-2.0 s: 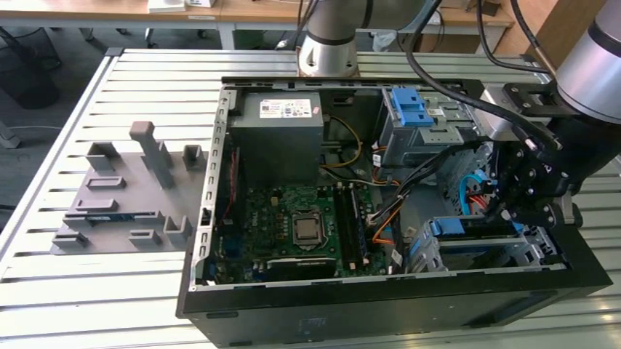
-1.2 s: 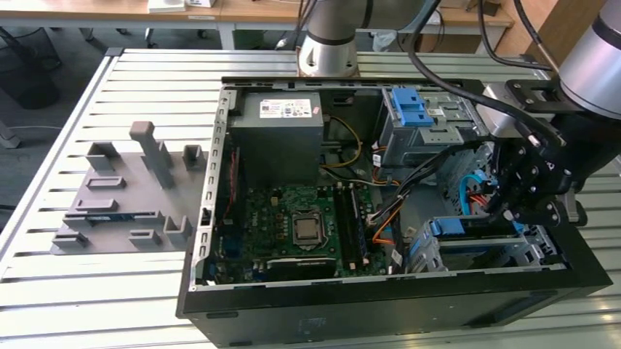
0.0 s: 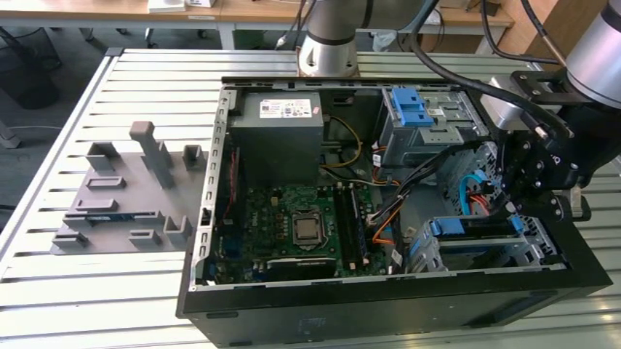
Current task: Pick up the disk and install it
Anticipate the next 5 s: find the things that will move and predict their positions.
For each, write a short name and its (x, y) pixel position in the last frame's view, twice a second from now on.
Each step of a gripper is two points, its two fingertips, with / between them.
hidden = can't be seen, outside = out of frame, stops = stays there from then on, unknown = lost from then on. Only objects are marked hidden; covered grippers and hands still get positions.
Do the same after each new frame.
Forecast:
gripper: (498, 211)/(500, 215) (499, 213)/(500, 213) (500, 212)/(500, 213) (498, 213)/(498, 213) (498, 211)/(498, 212) (501, 208)/(501, 208) (490, 208)/(490, 209) (483, 207)/(483, 208) (487, 201)/(487, 202) (490, 196)/(490, 196) (489, 192)/(490, 192)

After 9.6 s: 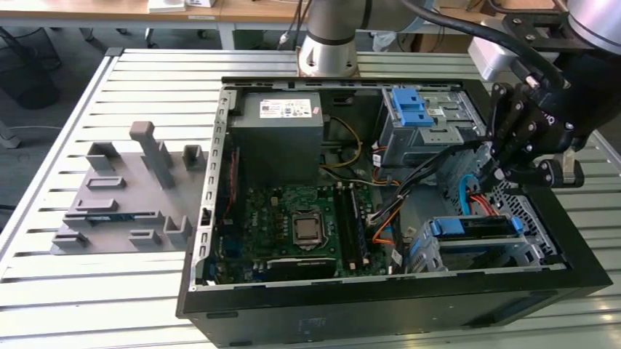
gripper: (487, 181)/(487, 181) (487, 180)/(487, 180) (487, 179)/(487, 179) (488, 179)/(488, 179) (488, 180)/(488, 180) (487, 181)/(487, 182) (485, 184)/(485, 184) (484, 189)/(485, 189) (485, 195)/(485, 196) (486, 195)/(486, 196) (490, 190)/(490, 191)

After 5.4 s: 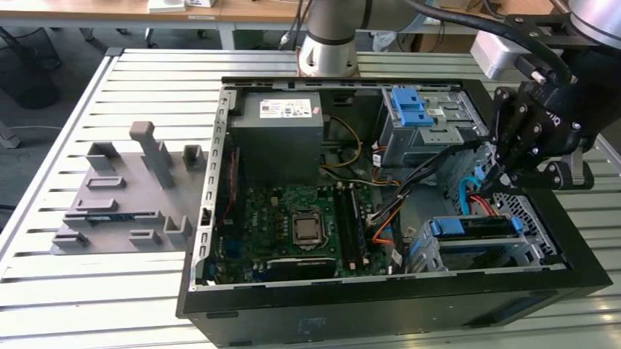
gripper: (492, 187)/(493, 188) (493, 187)/(493, 188) (491, 186)/(494, 192) (488, 183)/(493, 194) (484, 179)/(492, 194) (483, 181)/(490, 196) (481, 184)/(488, 198) (482, 187)/(484, 191) (478, 182)/(480, 187) (478, 189)/(480, 194) (478, 196)/(480, 200)

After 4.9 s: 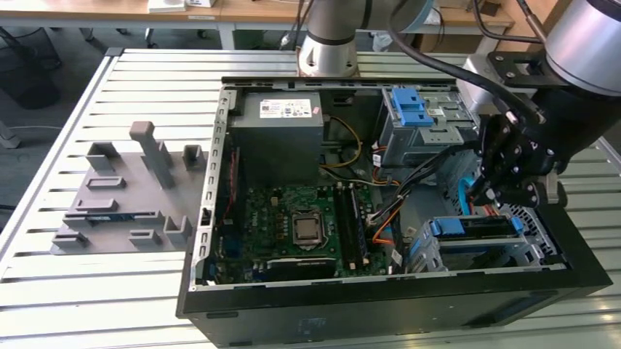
gripper: (478, 195)/(480, 199) (478, 197)/(480, 202) (479, 198)/(481, 203) (479, 200)/(481, 205) (479, 205)/(481, 210) (480, 207)/(482, 212) (480, 209)/(482, 214) stops

